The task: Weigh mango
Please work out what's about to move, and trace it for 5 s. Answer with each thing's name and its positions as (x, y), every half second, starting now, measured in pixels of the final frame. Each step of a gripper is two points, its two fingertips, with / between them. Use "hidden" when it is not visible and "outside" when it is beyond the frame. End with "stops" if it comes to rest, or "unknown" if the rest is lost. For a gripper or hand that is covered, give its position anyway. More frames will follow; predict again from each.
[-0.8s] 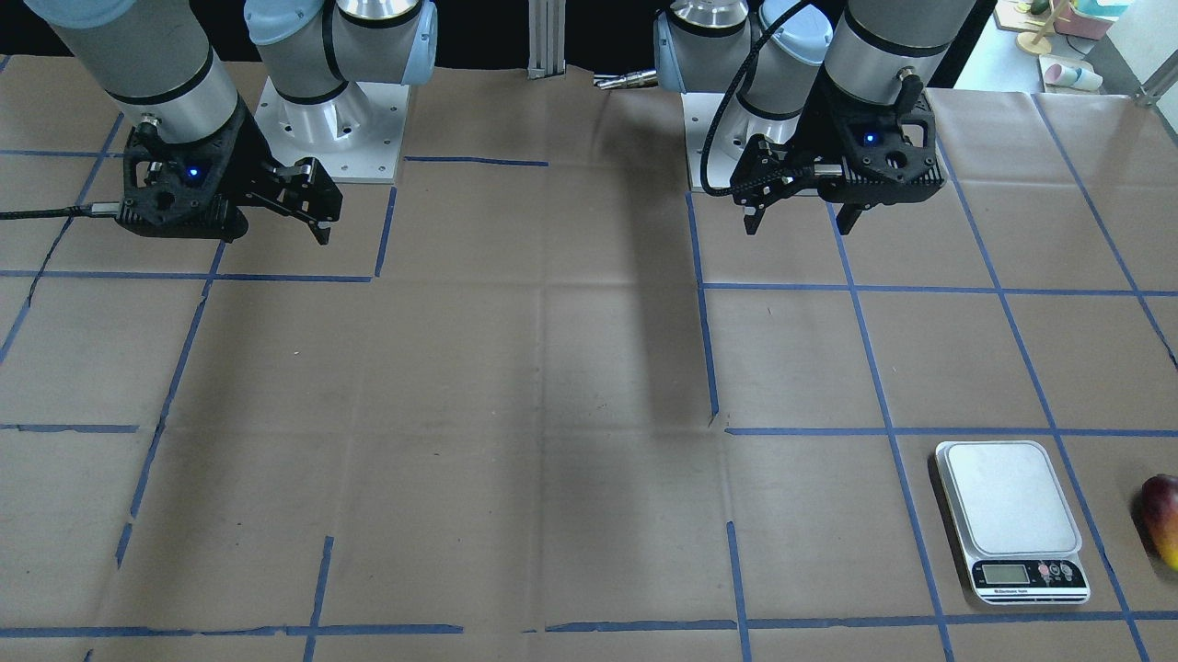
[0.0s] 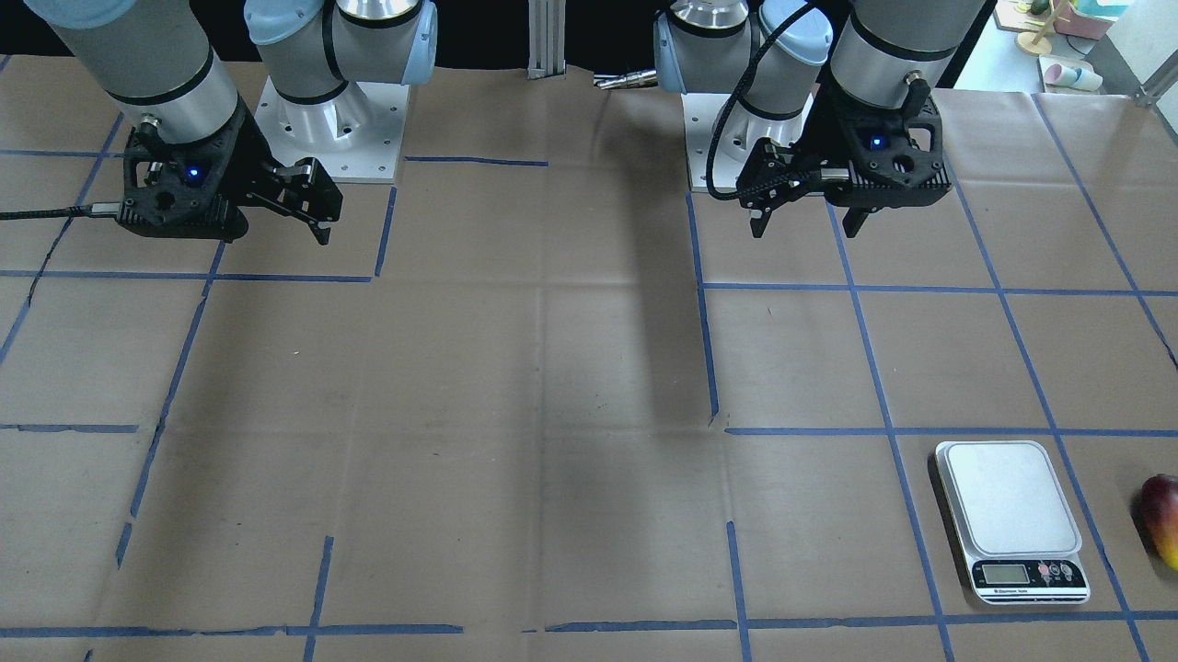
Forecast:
red-yellow mango: (1165, 520) (1165, 520) (1165, 520) (1165, 520) (1165, 520) (1165, 520) (1165, 520) (1165, 520) (1161, 506) (1152, 480) (1119, 480)
robot's left gripper: (844, 234)/(760, 234) (988, 275)/(908, 275) outside/(1105, 352) outside outside outside outside/(1146, 514) outside/(1146, 521) outside/(1169, 522) outside/(1157, 483) (1087, 490)/(1044, 490)

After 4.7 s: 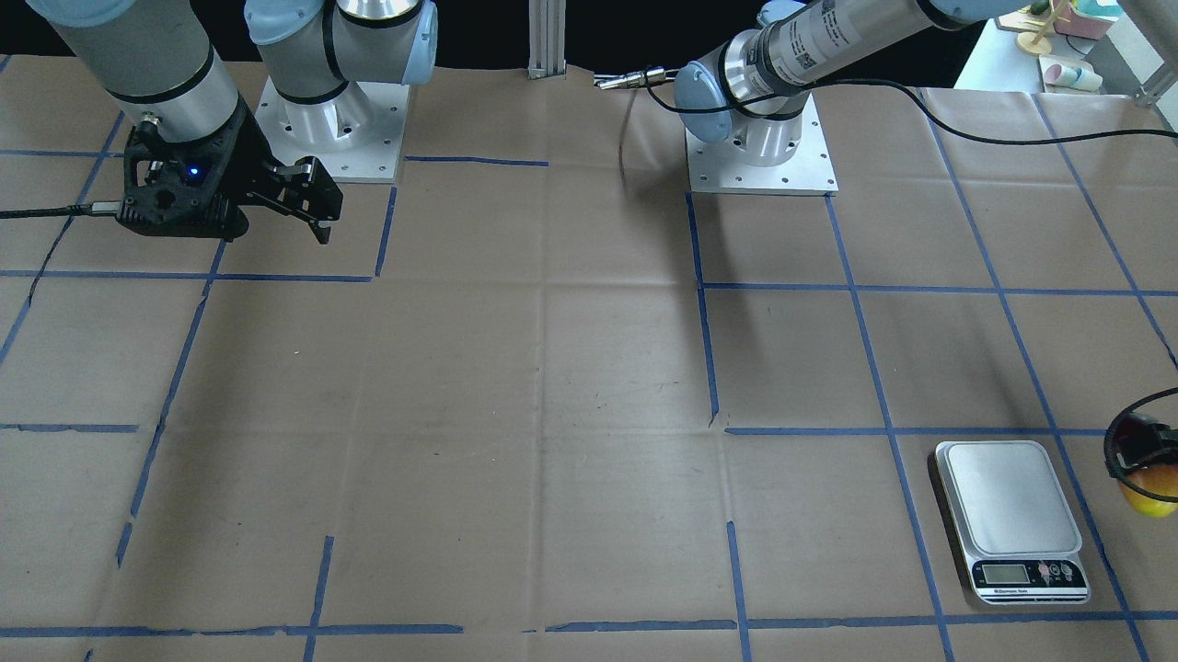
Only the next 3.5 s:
red-yellow mango: (1149, 469) (1098, 487) (1047, 506) (1022, 515) stops
robot's left gripper: (1156, 477)/(1112, 473) (1057, 503)/(1014, 504) (1045, 522)/(1001, 524) (1107, 500)/(1037, 504) (1057, 421)/(982, 432) (866, 340)/(783, 352) (799, 264)/(719, 272) (801, 254)/(721, 262)

